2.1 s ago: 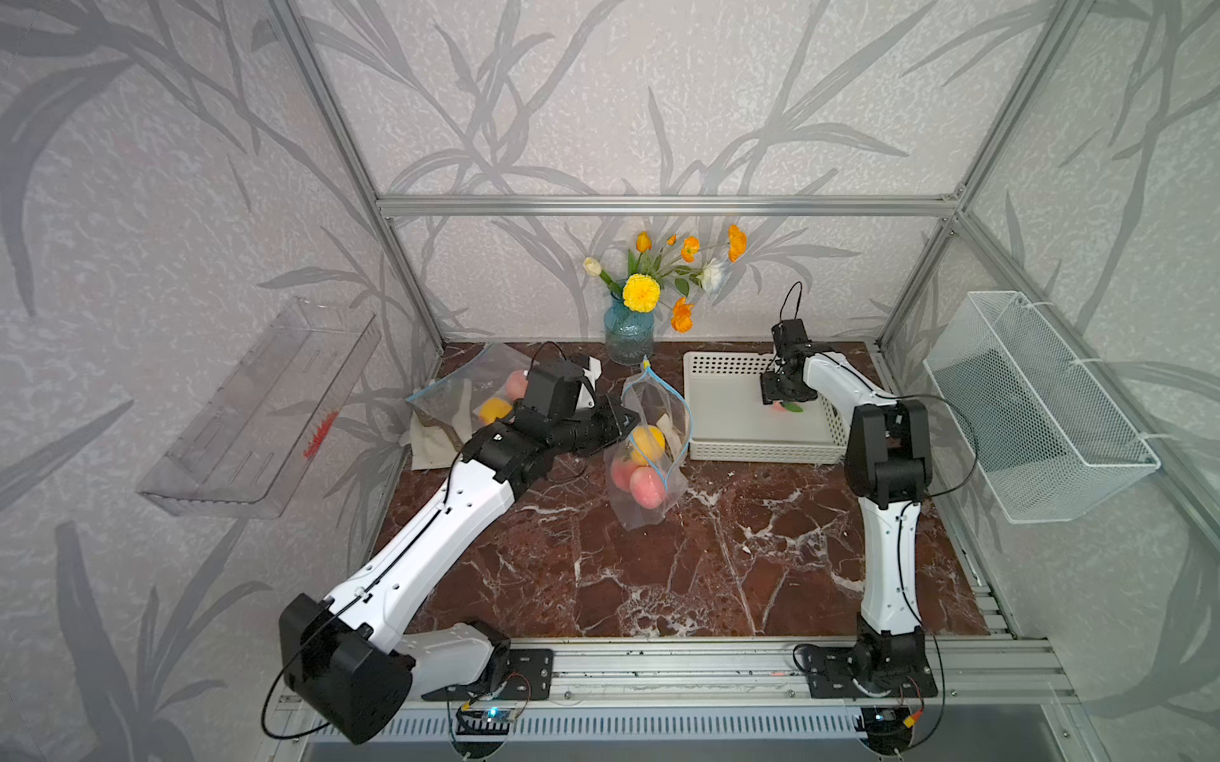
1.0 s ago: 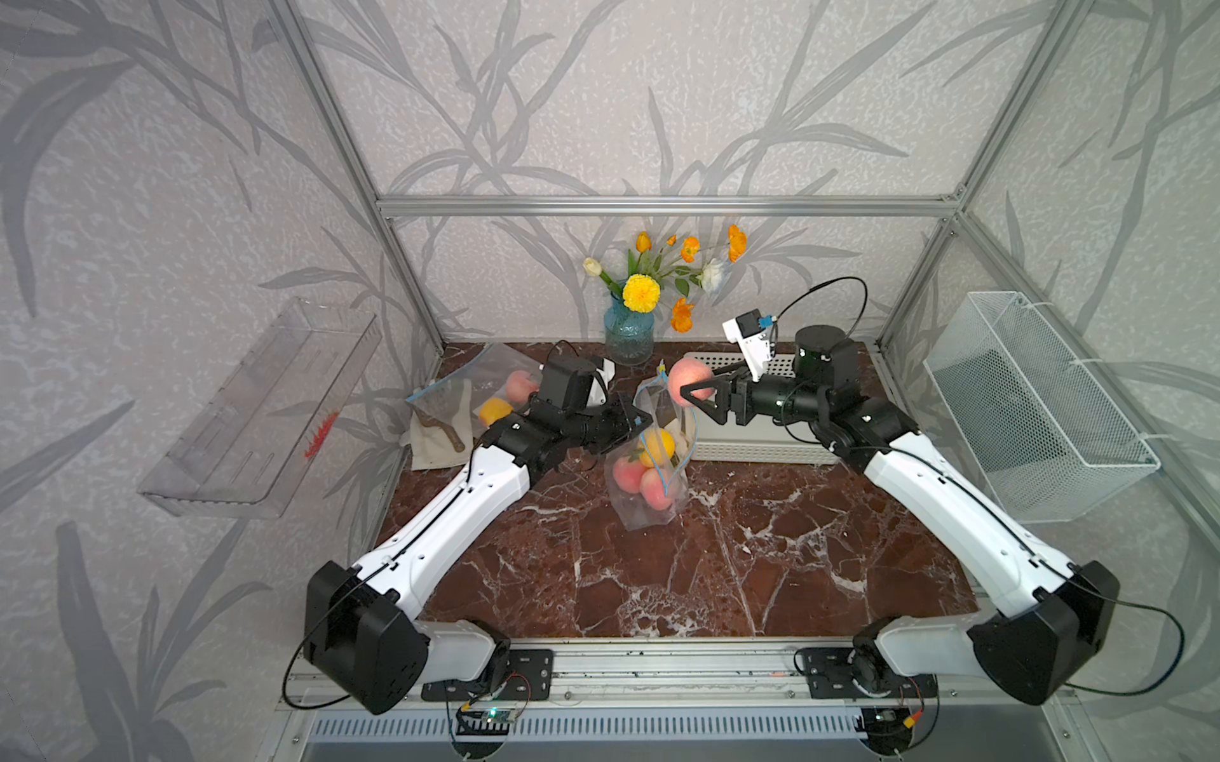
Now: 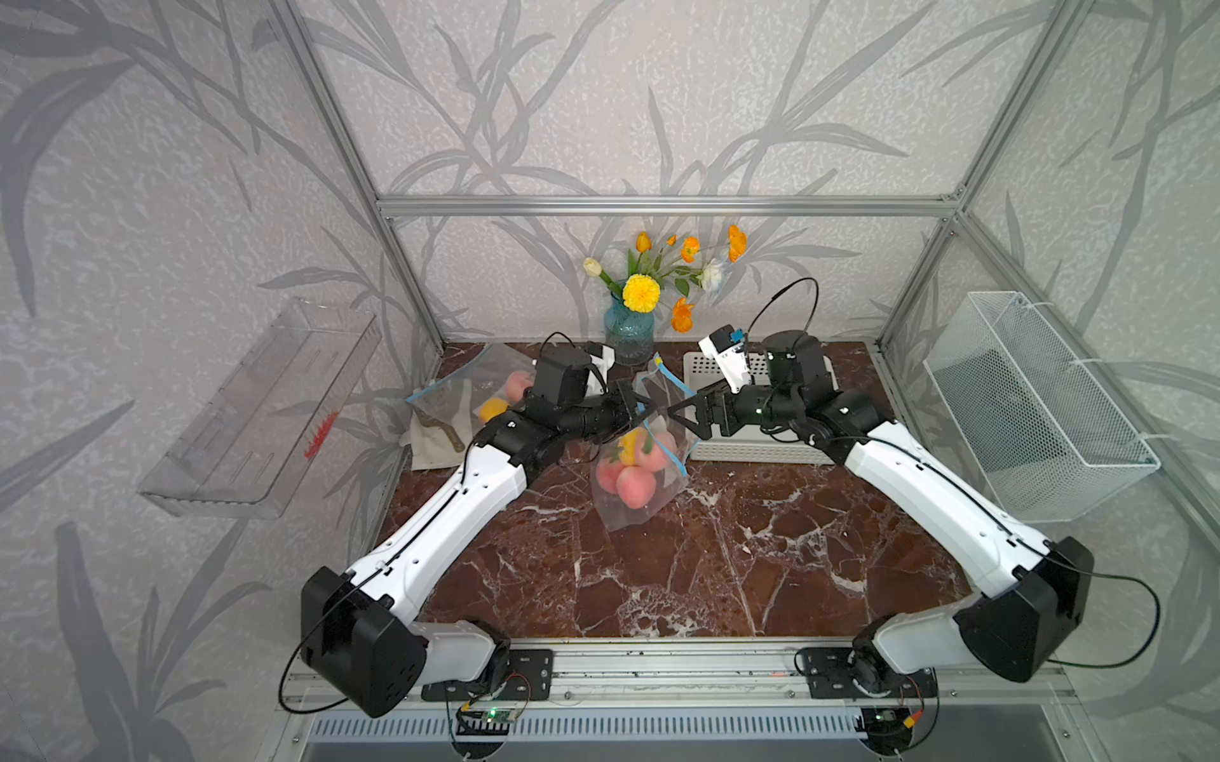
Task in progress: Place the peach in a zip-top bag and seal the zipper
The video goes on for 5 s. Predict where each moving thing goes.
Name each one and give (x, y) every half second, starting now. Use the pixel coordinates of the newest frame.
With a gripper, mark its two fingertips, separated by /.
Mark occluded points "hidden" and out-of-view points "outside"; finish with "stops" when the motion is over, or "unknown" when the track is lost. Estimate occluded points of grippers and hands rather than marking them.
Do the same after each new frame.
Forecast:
pink peach with green leaf: (652, 455) (651, 448) (656, 441) (661, 441) (660, 440) (660, 440) (699, 451) (704, 461) (705, 463) (704, 466) (692, 461)
clear zip-top bag with blue zipper: (639, 448) (639, 440) (645, 430) (650, 429) (648, 429) (651, 427) (687, 437) (700, 444) (700, 444) (701, 445) (691, 442)
robot's left gripper: (655, 406)/(656, 406) (649, 400)/(649, 399) (651, 388)/(652, 387) (655, 387)/(656, 386) (653, 389)/(656, 386) (607, 382)/(631, 362) (585, 388)/(622, 385) (618, 390)/(645, 415) (618, 388)/(635, 409) (632, 402)/(638, 416) (631, 418)/(632, 420)
robot's right gripper: (668, 412)/(696, 396) (691, 425)/(726, 409) (694, 467)/(730, 449) (671, 472)/(706, 447) (670, 449)/(686, 436) (686, 422)/(687, 421) (724, 404)/(725, 403) (733, 414)/(734, 413) (739, 417)/(740, 416) (737, 417)/(738, 416) (746, 410)/(747, 409)

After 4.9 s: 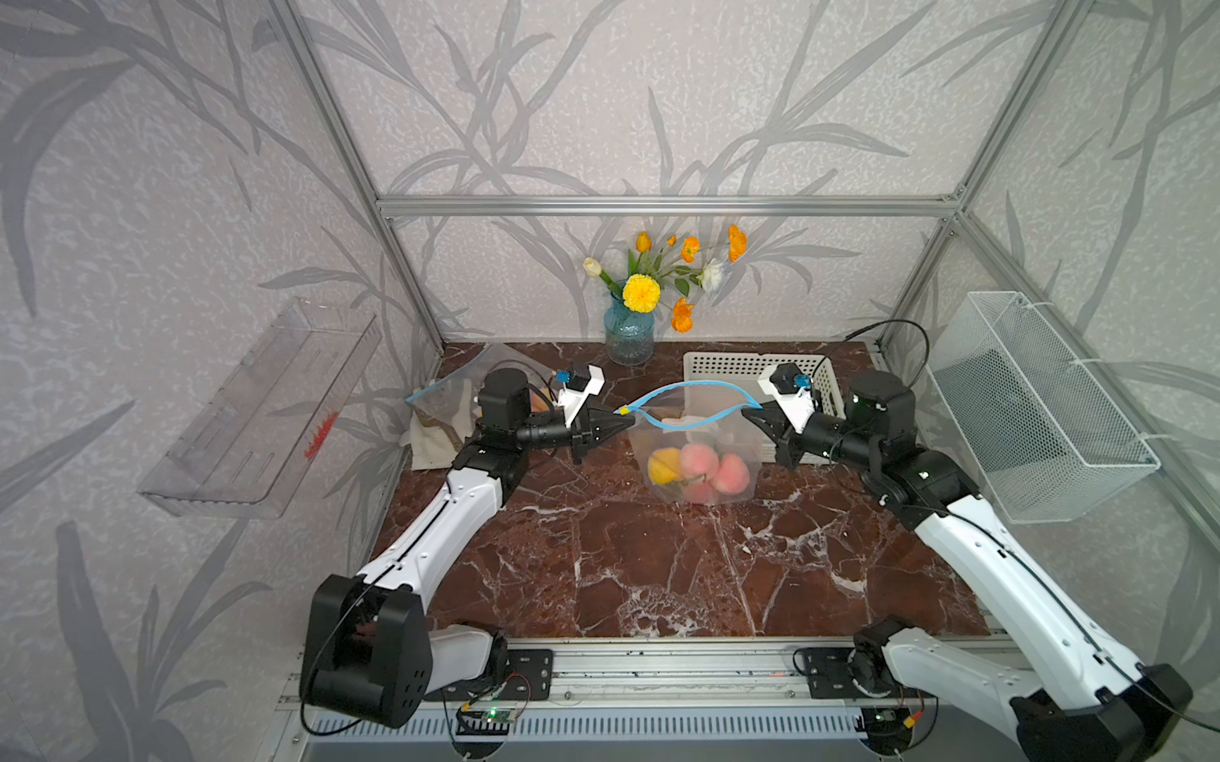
pink peach with green leaf: (698, 461) (654, 463) (652, 463) (650, 466) (649, 474) stops
clear zip-top bag with blue zipper: (696, 442) (661, 446) (653, 449) (659, 453) stops
robot's right gripper: (743, 412)/(744, 410) (730, 427)/(755, 393) (667, 411)/(680, 365) (639, 421)/(641, 376) (642, 418)/(642, 417) (647, 414)/(647, 412) (647, 415)/(647, 413) (645, 428)/(646, 403) (641, 416)/(641, 401) (640, 424)/(640, 404) (640, 418)/(640, 413)

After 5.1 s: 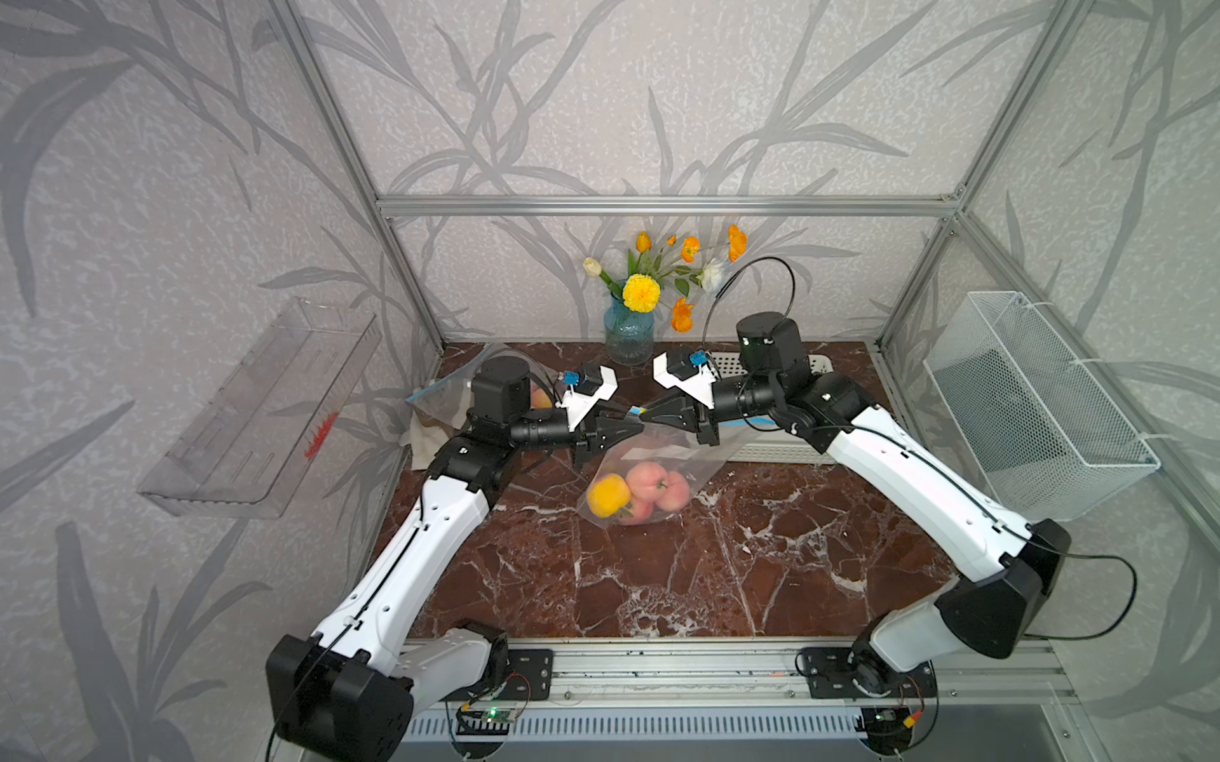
pink peach with green leaf: (646, 480) (642, 476) (635, 474) (633, 480) (630, 486) (626, 483) (621, 470) stops
clear zip-top bag with blue zipper: (661, 461) (650, 461) (639, 451) (635, 457) (631, 462) (626, 459) (622, 451) stops
robot's left gripper: (640, 418)/(643, 428) (634, 409)/(635, 410) (595, 393)/(596, 394) (578, 396)/(579, 397) (573, 415)/(574, 415) (545, 390)/(559, 390) (444, 411)/(498, 389) (427, 479)/(474, 448) (437, 476)/(485, 453) (459, 457)/(507, 444) (473, 456)/(519, 446)
robot's right gripper: (640, 418)/(640, 413) (653, 414)/(654, 409) (716, 403)/(718, 399) (720, 400)/(722, 397) (724, 407)/(727, 403) (676, 392)/(686, 382) (729, 377)/(777, 368) (808, 445)/(860, 451) (808, 467)/(860, 471) (792, 447)/(840, 446) (787, 446)/(834, 444)

